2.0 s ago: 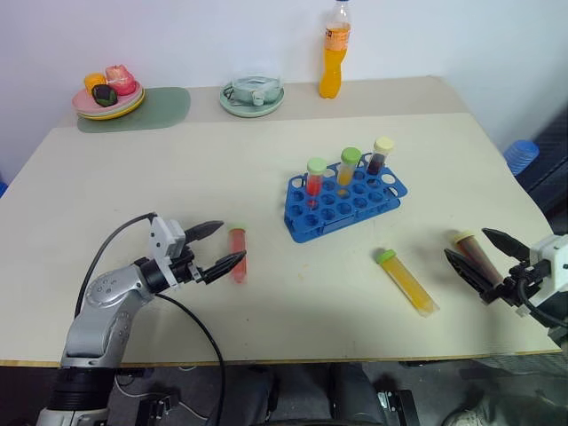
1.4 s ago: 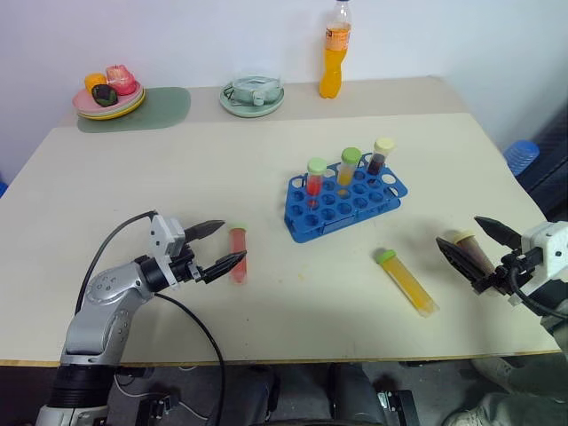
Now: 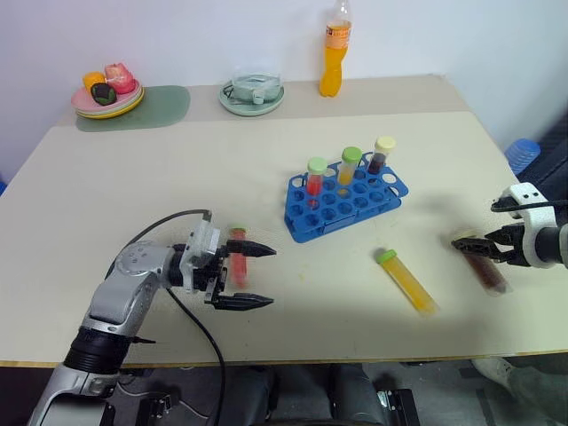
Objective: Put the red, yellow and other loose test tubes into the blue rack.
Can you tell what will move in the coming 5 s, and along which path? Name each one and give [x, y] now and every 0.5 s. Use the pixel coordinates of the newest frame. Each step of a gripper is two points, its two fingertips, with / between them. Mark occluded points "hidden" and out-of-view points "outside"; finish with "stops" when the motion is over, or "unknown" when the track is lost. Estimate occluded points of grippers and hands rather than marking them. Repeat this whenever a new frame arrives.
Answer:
brown test tube with cream cap: [481, 263] [481, 263] [481, 263] [487, 258] [450, 216] [404, 159] [399, 161] [391, 162] stops
yellow test tube with green cap: [407, 282] [407, 282] [407, 282] [404, 281] [404, 280] [404, 280] [400, 278] [396, 275] stops
left gripper: [277, 253]/[274, 301] [281, 254]/[280, 301] [285, 253]/[284, 301] [285, 251]/[285, 299] [284, 248]/[286, 296] [283, 245]/[286, 291] [280, 243]/[285, 288] [278, 242]/[284, 287] [277, 241]/[284, 286] [273, 230]/[285, 272] [270, 220]/[286, 259]
right gripper: [451, 243]/[485, 236] [453, 251]/[485, 241] [459, 256]/[485, 246] [466, 252]/[484, 241] [433, 209]/[453, 200] [393, 146]/[419, 142] [390, 147]/[414, 145] [382, 150]/[406, 148] [375, 152]/[399, 151] stops

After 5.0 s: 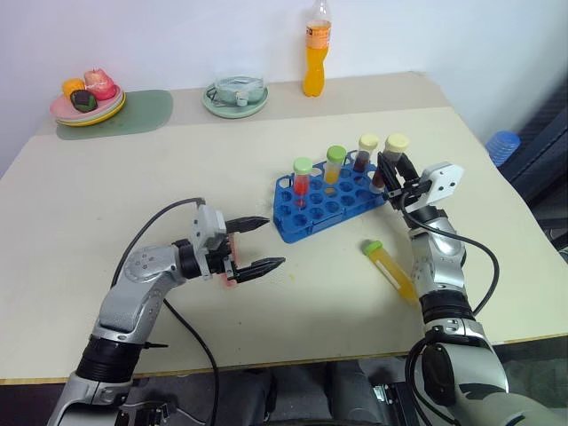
brown test tube with cream cap: [387, 164] [388, 166] [389, 170] [383, 179] [386, 181] [393, 182] [396, 182] [396, 182] [396, 182] [394, 182] [384, 181]
yellow test tube with green cap: [392, 272] [392, 272] [392, 272] [392, 272] [395, 274] [401, 276] [403, 277] [399, 277] [377, 245] [348, 181] [356, 178]
left gripper: [270, 220]/[286, 259] [267, 213]/[287, 249] [267, 212]/[287, 247] [268, 213]/[288, 247] [273, 216]/[291, 252] [278, 221]/[294, 258] [277, 224]/[294, 261] [274, 227]/[291, 263] [272, 226]/[290, 262] [271, 224]/[288, 261] [269, 219]/[287, 255]
right gripper: [378, 153]/[401, 152] [379, 155]/[402, 154] [374, 160]/[404, 158] [374, 157]/[410, 145] [380, 195]/[414, 177] [382, 245]/[410, 230] [379, 264]/[402, 252] [374, 266]/[390, 253] [353, 235]/[372, 222] [332, 165]/[359, 157] [343, 163]/[367, 159]

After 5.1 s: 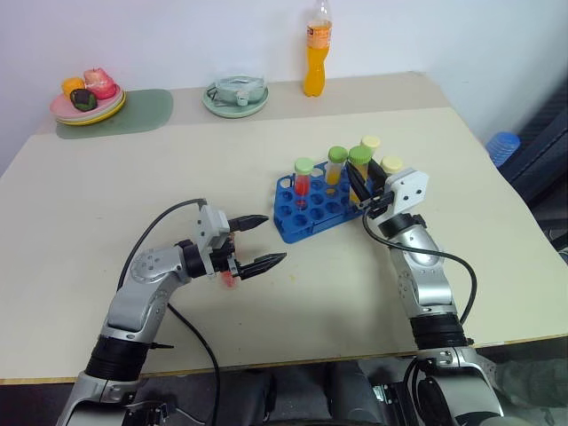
brown test tube with cream cap: [382, 181] [382, 181] [382, 181] [382, 181] [382, 181] [382, 181] [386, 181] [391, 182] [396, 184] stops
yellow test tube with green cap: [358, 178] [352, 175] [350, 178] [348, 184] [349, 189] [350, 194] [353, 194] [358, 194] stops
left gripper: [269, 217]/[287, 254] [269, 217]/[288, 254] [269, 217]/[287, 254] [265, 211]/[284, 246] [259, 204]/[282, 236] [254, 196]/[279, 226] [248, 191]/[260, 203] [247, 198]/[243, 195] [244, 219]/[238, 215] [245, 224]/[233, 225] [247, 230]/[228, 234]
right gripper: [345, 162]/[369, 159] [342, 159]/[365, 155] [339, 163]/[363, 160] [339, 174]/[366, 166] [342, 186]/[373, 172] [345, 199]/[381, 178] [355, 228]/[379, 194] [357, 250]/[369, 204] [352, 252]/[363, 205] stops

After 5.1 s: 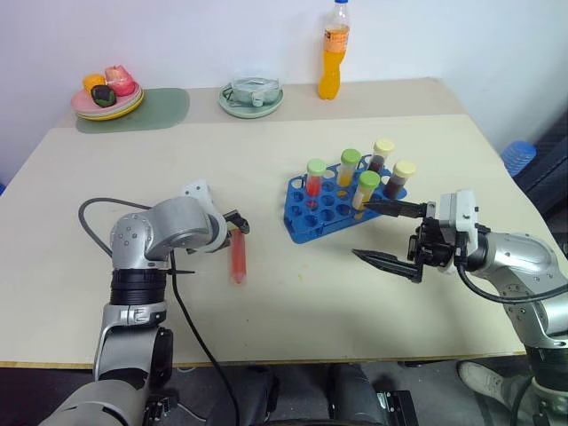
red test tube with light green cap: [237, 254] [234, 255] [215, 233] [200, 174] [220, 151] [257, 163] [294, 174] [320, 182] [333, 192] [331, 200] [328, 206]
left gripper: [248, 231]/[227, 236] [243, 233]/[224, 238] [226, 213]/[204, 217] [206, 153]/[187, 159] [222, 129]/[212, 136] [255, 139]/[257, 148] [288, 149]/[302, 159] [316, 159]/[330, 169] [332, 171]/[344, 183] [332, 171]/[347, 194] [304, 171]/[324, 205]
right gripper: [351, 250]/[362, 204] [351, 248]/[362, 202] [350, 242]/[360, 195] [350, 236]/[360, 190] [354, 236]/[368, 192] [360, 239]/[380, 200] [367, 243]/[391, 207] [374, 264]/[405, 234] [380, 272]/[413, 244] [379, 268]/[413, 240] [383, 257]/[417, 231]

